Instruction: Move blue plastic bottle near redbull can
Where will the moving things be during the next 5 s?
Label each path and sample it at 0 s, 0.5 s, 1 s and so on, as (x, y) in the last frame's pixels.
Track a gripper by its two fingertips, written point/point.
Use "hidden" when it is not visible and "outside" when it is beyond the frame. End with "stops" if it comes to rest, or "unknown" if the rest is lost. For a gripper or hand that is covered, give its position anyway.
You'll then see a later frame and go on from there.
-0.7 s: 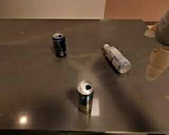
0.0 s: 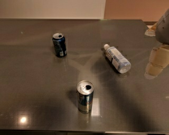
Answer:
blue plastic bottle: (118, 59) (118, 59) (118, 59) (118, 59) (118, 59) (118, 59) (118, 59) (119, 60) (118, 62) (117, 65) (112, 69)
robot gripper: (149, 77)/(146, 33) (138, 69)/(147, 35) (128, 62)/(148, 37) (119, 59)/(144, 40) (114, 58)/(140, 45) (111, 61)/(136, 50) (109, 65)/(132, 55) (113, 65)/(128, 58) (114, 67)/(126, 60) (113, 71)/(124, 63) (110, 76)/(119, 67)

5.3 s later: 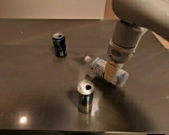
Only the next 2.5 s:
blue plastic bottle: (108, 72) (103, 79) (100, 87) (99, 92) (99, 94) (99, 95)
robot gripper: (108, 80)/(115, 70) (104, 88)/(110, 77) (103, 97)/(108, 85) (101, 104)/(107, 89) (100, 110)/(109, 85) (98, 115)/(110, 82)

